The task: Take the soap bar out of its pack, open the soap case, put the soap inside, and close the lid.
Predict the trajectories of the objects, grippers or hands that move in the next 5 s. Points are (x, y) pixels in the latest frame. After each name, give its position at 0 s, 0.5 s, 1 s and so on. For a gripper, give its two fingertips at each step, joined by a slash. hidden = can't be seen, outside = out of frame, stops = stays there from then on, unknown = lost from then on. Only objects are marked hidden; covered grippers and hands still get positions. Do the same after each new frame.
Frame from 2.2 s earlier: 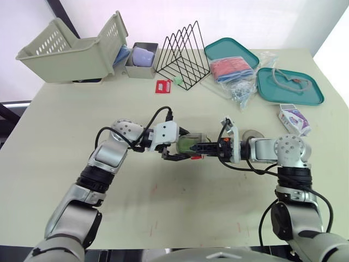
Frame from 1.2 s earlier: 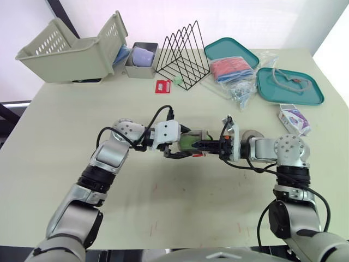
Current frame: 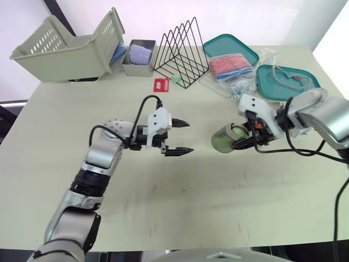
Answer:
translucent gray soap case body: (227, 138) (227, 145) (224, 144) (221, 143) (220, 142) (219, 142) (216, 141) (210, 140) (210, 141) (213, 145) (215, 150)
green soap bar: (228, 138) (228, 144) (225, 143) (222, 142) (221, 141) (221, 141) (217, 140) (211, 139) (210, 140) (213, 144) (216, 148)
left gripper: (190, 126)/(194, 150) (208, 128)/(214, 152) (214, 127)/(220, 152) (221, 127)/(225, 151) (222, 129)/(225, 150) (221, 131)/(222, 149) (217, 132)/(218, 148) (210, 132)/(211, 147) (209, 133)/(210, 148) (212, 136)/(213, 152) (215, 141)/(216, 157)
right gripper: (233, 128)/(231, 148) (231, 138)/(232, 153) (228, 137)/(230, 153) (225, 136)/(227, 152) (223, 133)/(224, 152) (222, 129)/(221, 153) (231, 125)/(227, 151) (282, 134)/(271, 152) (324, 141)/(306, 155) (294, 119)/(282, 137) (267, 132)/(258, 147)

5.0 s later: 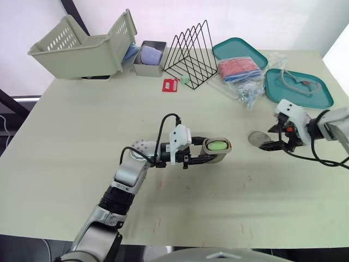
clear soap case lid: (260, 140) (260, 140) (260, 140) (260, 140) (260, 140) (260, 141) (260, 141) (260, 139) (249, 130) (233, 138) (226, 140)
right gripper: (267, 132)/(258, 147) (263, 129)/(255, 145) (262, 131)/(255, 145) (262, 132)/(256, 146) (263, 132)/(257, 145) (264, 132)/(258, 144) (264, 132)/(259, 144) (263, 133)/(259, 143) (252, 121)/(251, 136) (235, 128)/(237, 145) (227, 129)/(230, 146)

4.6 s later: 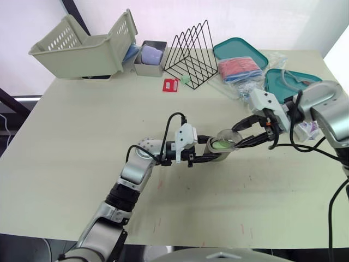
clear soap case lid: (230, 140) (225, 140) stops
right gripper: (231, 129)/(234, 147) (226, 129)/(229, 146) (222, 132)/(225, 150) (222, 133)/(225, 150) (224, 132)/(226, 149) (225, 131)/(227, 148) (222, 132)/(227, 154) (223, 132)/(229, 157) (232, 131)/(236, 155) (242, 137)/(243, 151) (244, 147)/(244, 148)

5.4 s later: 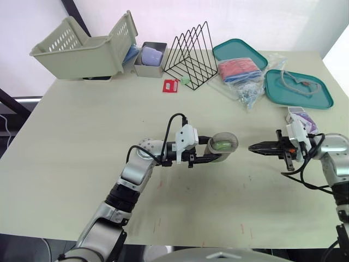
translucent gray soap case body: (219, 150) (219, 150) (219, 150) (219, 150) (219, 150) (219, 150) (219, 150) (218, 150) (217, 150) (216, 155) (216, 161)
green soap bar: (220, 148) (220, 148) (220, 148) (220, 148) (220, 148) (220, 148) (220, 148) (219, 148) (218, 148) (217, 153) (217, 158)
clear soap case lid: (225, 142) (225, 142) (224, 142) (223, 142) (223, 142) (223, 142) (222, 142) (221, 142) (220, 142) (219, 144) (218, 145)
left gripper: (219, 140)/(221, 157) (219, 140)/(221, 157) (219, 140)/(221, 157) (219, 140)/(221, 157) (219, 140)/(221, 157) (219, 140)/(221, 157) (219, 140)/(221, 157) (218, 140)/(220, 156) (217, 140)/(219, 156) (217, 146)/(219, 157) (216, 152)/(219, 159)
right gripper: (248, 147)/(248, 149) (240, 144)/(240, 146) (238, 143)/(238, 145) (235, 141)/(235, 143) (232, 137)/(233, 139) (229, 134)/(230, 136) (227, 136)/(227, 138) (224, 136)/(224, 138) (222, 136)/(222, 138) (231, 138)/(231, 149) (239, 140)/(240, 161)

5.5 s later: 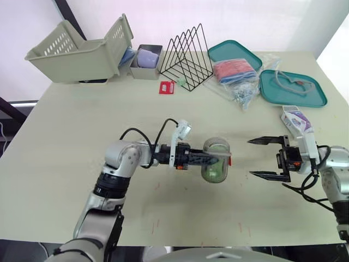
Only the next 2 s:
translucent gray soap case body: (215, 166) (213, 168) (209, 165) (207, 164) (210, 165)
green soap bar: (216, 164) (213, 166) (209, 163) (206, 163) (209, 164)
left gripper: (216, 158)/(219, 160) (215, 160)/(220, 158) (197, 148)/(206, 153) (165, 131)/(178, 146) (158, 127)/(173, 142)
right gripper: (247, 142)/(249, 172) (247, 142)/(249, 172) (247, 141)/(247, 169) (248, 139)/(245, 164) (248, 138)/(244, 161)

